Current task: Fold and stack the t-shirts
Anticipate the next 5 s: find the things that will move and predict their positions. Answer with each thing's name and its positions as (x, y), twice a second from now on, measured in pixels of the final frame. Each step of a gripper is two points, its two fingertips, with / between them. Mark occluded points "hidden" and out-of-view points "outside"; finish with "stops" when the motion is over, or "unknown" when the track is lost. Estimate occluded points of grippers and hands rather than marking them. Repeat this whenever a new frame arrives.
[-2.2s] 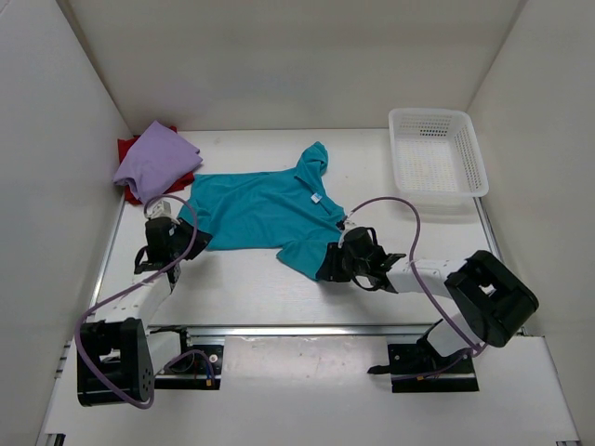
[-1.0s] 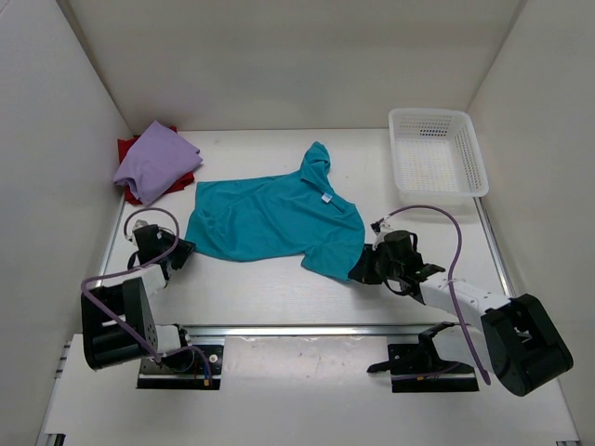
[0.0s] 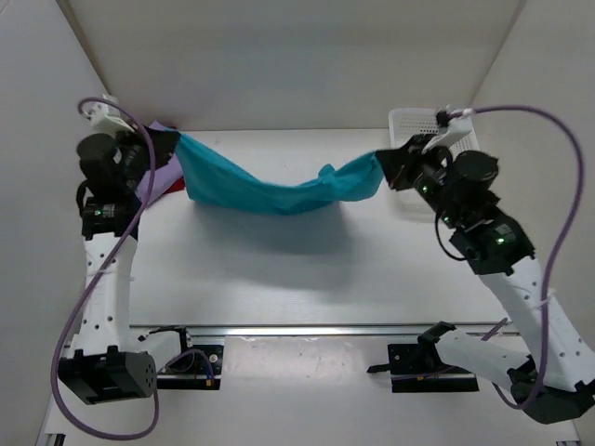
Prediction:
teal t-shirt: (276, 187) (294, 189) (303, 151) (305, 83) (300, 134) (294, 202) (293, 213) (293, 210) (292, 205) stops
robot's left gripper: (178, 133)/(178, 133) (151, 96)/(151, 96) (202, 146)/(202, 146) (160, 63)/(160, 63) (185, 174)/(185, 174) (196, 248)/(196, 248) (200, 244)/(200, 244) (200, 210)/(200, 210) (202, 216)/(202, 216) (190, 211)/(192, 207) (191, 244)/(195, 238)
robot's right gripper: (376, 152)/(378, 152) (437, 40)/(441, 40) (372, 103)/(374, 103) (422, 14)/(425, 14) (379, 179)/(381, 179) (373, 278)/(375, 279) (375, 271)/(376, 272) (376, 215)/(378, 216) (368, 207)/(370, 207) (364, 196)/(371, 199) (376, 250)/(384, 253)

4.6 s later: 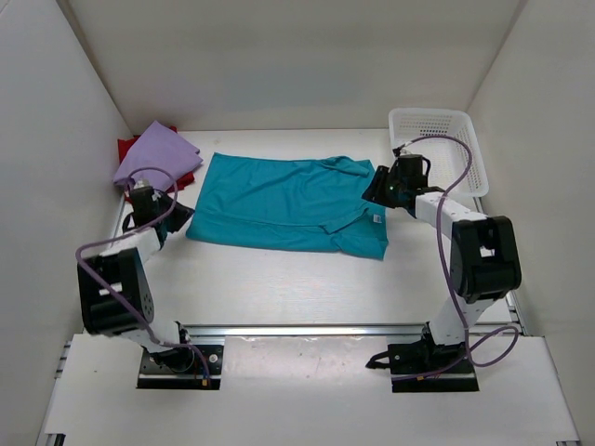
teal t-shirt: (292, 204) (292, 204) (293, 204) (292, 216) (290, 230) stops
robot's left gripper: (190, 214)/(193, 211) (192, 243)/(195, 237) (196, 232)/(196, 232) (192, 242)/(192, 242) (182, 276)/(195, 255) (234, 245)/(235, 244) (255, 251)/(256, 251) (250, 258)/(252, 258) (229, 193)/(231, 192) (212, 172)/(217, 169) (201, 182)/(211, 178)
robot's right gripper: (364, 196)/(373, 199) (377, 255)/(385, 259) (382, 250)/(384, 251) (388, 260)/(390, 261) (384, 272)/(394, 278) (358, 254)/(360, 255) (338, 259)/(340, 259) (322, 215)/(324, 215) (358, 182)/(360, 183) (362, 186)/(368, 187) (359, 191)/(364, 193)

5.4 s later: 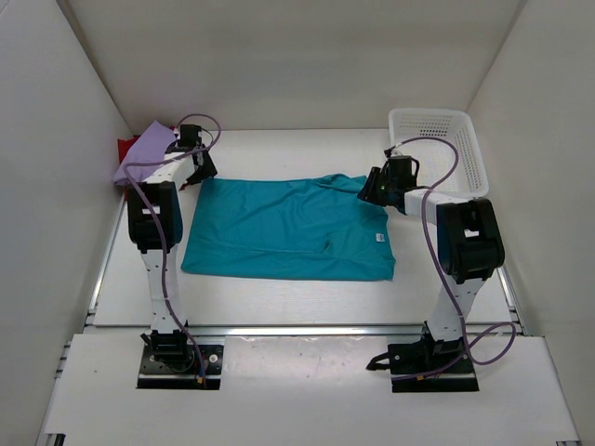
teal t-shirt: (290, 230) (290, 230) (290, 230) (288, 229) (288, 232) (284, 232) (288, 244) stops
robot's left gripper: (201, 181)/(211, 176) (203, 180)/(211, 177) (209, 178)/(210, 178) (206, 178)/(206, 178) (202, 185)/(202, 185) (196, 170)/(196, 170) (187, 203)/(187, 203) (178, 227)/(180, 225) (225, 214)/(226, 213) (223, 240)/(224, 239) (225, 241)/(226, 241)
robot's right gripper: (359, 195)/(366, 197) (361, 182)/(369, 185) (361, 184)/(364, 186) (351, 186)/(353, 186) (359, 192)/(361, 193) (369, 200)/(370, 200) (369, 229)/(371, 229) (368, 263)/(372, 264) (352, 258)/(356, 257) (324, 264)/(332, 260) (331, 258)/(339, 254)

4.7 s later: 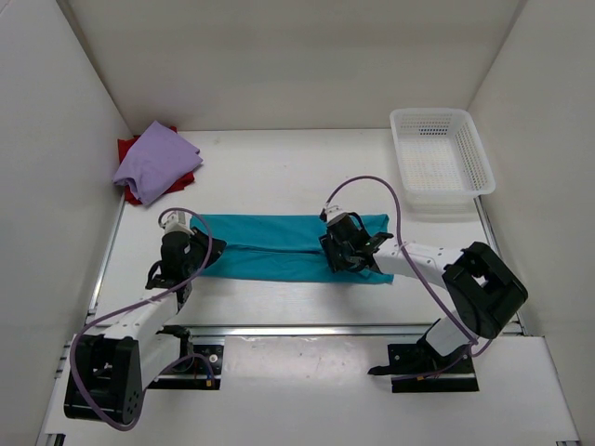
teal t-shirt: (288, 248) (288, 248) (288, 248) (288, 250) (288, 251) (288, 250) (290, 249) (282, 231) (269, 211) (274, 213) (287, 218)
robot's left gripper: (223, 242)/(224, 242) (225, 241)/(226, 240) (226, 243)/(227, 243) (224, 240)/(224, 239) (219, 238)/(220, 237) (200, 247)/(200, 247) (207, 217)/(208, 217) (245, 234)/(247, 233) (245, 247)/(249, 246) (239, 233)/(244, 232) (240, 239)/(245, 238)
robot's right gripper: (330, 263)/(340, 259) (328, 255)/(337, 251) (326, 254)/(330, 253) (307, 266)/(312, 264) (327, 258)/(329, 258) (364, 265)/(366, 266) (351, 247)/(356, 247) (323, 203)/(325, 204) (302, 162)/(305, 162) (275, 252)/(285, 250) (263, 239)/(267, 239)

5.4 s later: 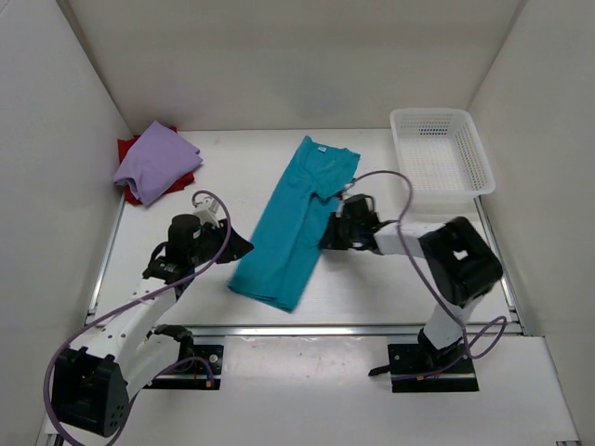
teal t-shirt: (297, 222) (320, 226) (320, 229) (321, 233) (322, 227) (324, 213) (323, 207) (323, 206) (320, 213) (316, 220) (315, 218)
robot's left gripper: (247, 246)/(253, 246) (253, 290)/(265, 291) (276, 299)/(287, 300) (287, 309)/(287, 309) (286, 277)/(286, 277) (297, 216)/(297, 216) (283, 210)/(290, 207) (301, 242)/(303, 242) (293, 269)/(294, 269) (287, 271)/(288, 270) (285, 273)/(286, 273)
robot's right gripper: (317, 245)/(320, 246) (345, 287)/(356, 287) (348, 306)/(354, 307) (349, 317)/(350, 317) (355, 268)/(357, 269) (358, 223)/(359, 223) (356, 212)/(361, 214) (333, 214)/(335, 214) (310, 231)/(312, 231) (309, 244)/(311, 243) (302, 236)/(304, 236)

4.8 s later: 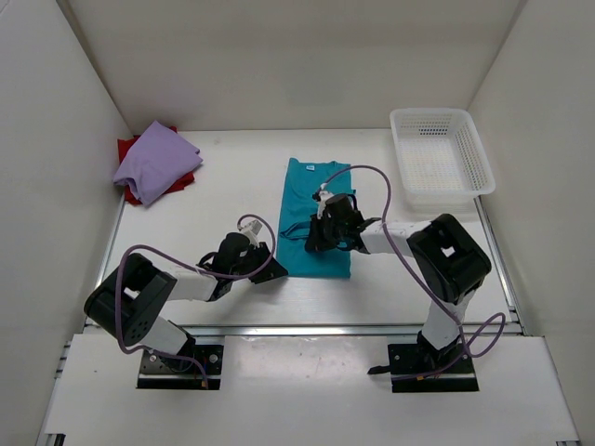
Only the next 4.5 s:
teal t-shirt: (315, 219) (315, 216) (316, 218) (317, 221) (308, 238) (307, 240) (307, 240) (307, 248) (309, 226) (309, 202)
robot's left gripper: (285, 272)/(287, 272) (282, 275)/(283, 274) (288, 250)/(290, 250) (291, 235)/(292, 234) (273, 258)/(280, 256) (271, 297)/(280, 297) (279, 301)/(285, 301) (273, 308)/(273, 308) (277, 235)/(277, 235) (264, 187)/(264, 187)
robot's right gripper: (305, 247)/(307, 246) (310, 211)/(312, 211) (332, 229)/(334, 229) (340, 257)/(341, 257) (346, 267)/(354, 267) (351, 287)/(358, 288) (352, 290)/(355, 290) (345, 306)/(346, 306) (347, 223)/(349, 223) (334, 163)/(336, 164)

